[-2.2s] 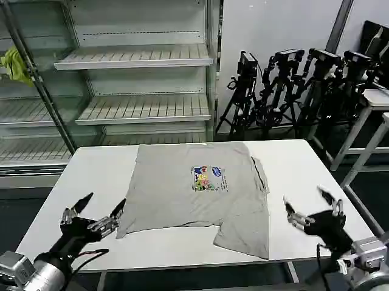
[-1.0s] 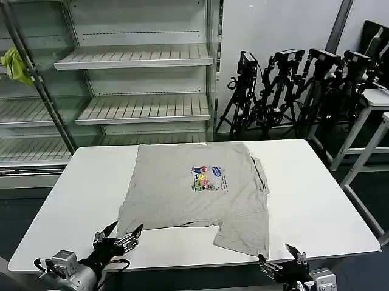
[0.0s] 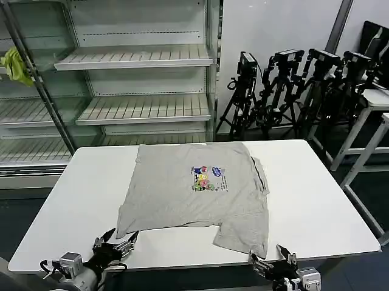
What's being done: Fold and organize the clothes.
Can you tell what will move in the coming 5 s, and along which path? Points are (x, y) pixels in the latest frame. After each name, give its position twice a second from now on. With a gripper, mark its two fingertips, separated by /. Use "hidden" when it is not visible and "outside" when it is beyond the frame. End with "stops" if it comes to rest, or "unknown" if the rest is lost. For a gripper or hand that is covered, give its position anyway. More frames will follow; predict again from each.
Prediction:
gray printed T-shirt: (198, 192) (198, 192) (198, 192) (197, 193) (194, 197) (194, 200) (193, 197) (193, 191) (194, 185) (193, 180) (193, 180)
robot's left gripper: (123, 228)/(131, 229) (128, 230)/(129, 230) (126, 229)/(127, 230) (122, 231)/(123, 231) (115, 237)/(116, 238) (114, 240)/(115, 240) (116, 220)/(118, 221) (117, 204)/(118, 204) (116, 193)/(118, 194) (118, 192)/(119, 192) (122, 189)/(123, 189)
robot's right gripper: (254, 252)/(271, 247) (262, 253)/(262, 253) (260, 254)/(260, 254) (264, 253)/(264, 253) (278, 246)/(278, 246) (284, 245)/(284, 245) (270, 219)/(270, 219) (278, 201)/(278, 201) (280, 182)/(280, 182) (270, 171)/(270, 171) (264, 174)/(264, 174)

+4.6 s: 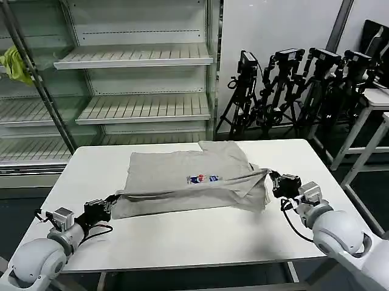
gray printed T-shirt: (193, 180) (193, 179) (193, 179) (193, 179) (193, 179) (193, 179) (193, 179) (194, 179) (195, 181) (195, 187) (195, 196)
robot's left gripper: (119, 191)/(120, 192) (122, 188)/(123, 188) (116, 182)/(135, 189) (111, 182)/(130, 189) (112, 194)/(131, 201) (116, 200)/(135, 206) (125, 205)/(131, 206) (128, 205)/(129, 206) (125, 207)/(126, 207) (121, 216)/(123, 217) (119, 229)/(120, 230)
robot's right gripper: (268, 173)/(268, 173) (265, 173)/(265, 173) (257, 180)/(275, 169) (264, 176)/(282, 166) (267, 189)/(286, 178) (261, 197)/(275, 189) (262, 200)/(262, 200) (261, 204)/(261, 204) (263, 207)/(263, 207) (270, 208)/(270, 208) (272, 218)/(272, 218)

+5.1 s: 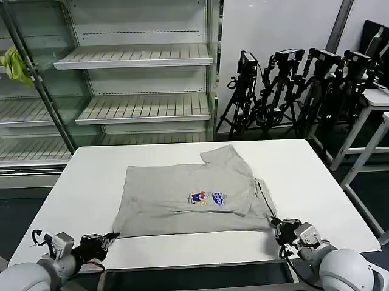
gray printed T-shirt: (194, 198) (192, 207) (191, 214) (191, 218) stops
robot's left gripper: (117, 232)/(118, 232) (109, 242)/(110, 243) (104, 256)/(105, 257) (94, 252)/(114, 266) (94, 255)/(114, 269) (91, 240)/(112, 255) (91, 207)/(114, 219) (87, 186)/(108, 194) (99, 180)/(118, 187) (113, 179)/(130, 185) (124, 182)/(140, 188)
robot's right gripper: (273, 219)/(273, 219) (278, 225)/(278, 225) (282, 235)/(282, 235) (274, 246)/(291, 228) (274, 245)/(290, 227) (271, 234)/(288, 216) (266, 195)/(287, 182) (258, 169)/(277, 161) (240, 155)/(257, 150) (226, 158)/(242, 153) (218, 162)/(233, 158)

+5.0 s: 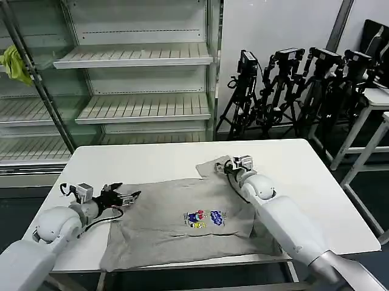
gray printed T-shirt: (191, 219) (191, 219) (190, 218) (189, 217) (188, 216) (187, 215) (187, 214) (187, 214) (188, 218) (188, 223) (188, 228)
robot's left gripper: (124, 182)/(140, 188) (122, 178)/(138, 184) (118, 181)/(132, 186) (121, 184)/(126, 186) (122, 184)/(126, 185) (124, 182)/(126, 183) (123, 179)/(125, 180) (117, 180)/(119, 180) (112, 189)/(113, 189) (117, 202)/(119, 203) (118, 206)/(119, 207)
robot's right gripper: (218, 162)/(233, 158) (218, 164)/(231, 160) (221, 164)/(232, 160) (228, 164)/(228, 164) (229, 165)/(229, 165) (228, 162)/(228, 162) (229, 158)/(229, 158) (234, 159)/(234, 159) (241, 163)/(241, 163) (246, 172)/(246, 172) (245, 189)/(245, 189)

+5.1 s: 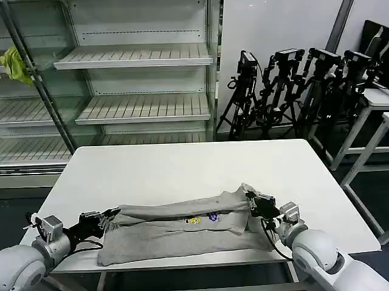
gray printed T-shirt: (188, 229) (188, 229) (188, 229) (188, 229) (188, 229) (188, 229) (188, 229) (186, 229) (164, 227) (123, 222) (108, 217)
robot's left gripper: (118, 207)/(120, 208) (109, 204)/(127, 215) (104, 202)/(123, 214) (98, 200)/(118, 210) (97, 217)/(118, 223) (110, 228)/(115, 229) (119, 232)/(120, 233) (117, 229)/(118, 230) (90, 217)/(91, 217) (50, 196)/(51, 196) (46, 181)/(47, 182)
robot's right gripper: (245, 192)/(245, 192) (241, 200)/(254, 193) (245, 204)/(263, 193) (258, 191)/(278, 180) (258, 175)/(281, 164) (251, 175)/(275, 164) (249, 176)/(273, 165) (249, 176)/(273, 165) (247, 173)/(271, 163) (243, 172)/(266, 162) (241, 174)/(264, 164)

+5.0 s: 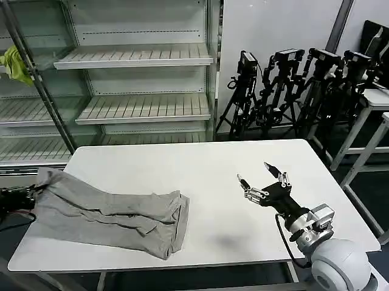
gray printed T-shirt: (108, 217) (134, 221) (148, 222) (151, 222) (151, 222) (153, 222) (154, 222) (153, 222) (151, 222) (150, 221) (148, 221)
robot's left gripper: (46, 181)/(47, 182) (103, 190)/(104, 191) (145, 192)/(146, 192) (164, 199)/(165, 200) (165, 198)/(179, 206) (162, 195)/(181, 207) (143, 192)/(162, 203) (115, 207)/(135, 214) (118, 216)/(120, 216) (118, 216)/(119, 217) (113, 214)/(114, 214)
robot's right gripper: (241, 174)/(264, 164) (251, 168)/(273, 158) (264, 166)/(286, 157) (266, 167)/(288, 160) (268, 170)/(291, 163) (271, 172)/(294, 164) (268, 172)/(291, 165) (263, 170)/(286, 163) (261, 170)/(285, 162) (262, 170)/(286, 163) (264, 169)/(289, 161)

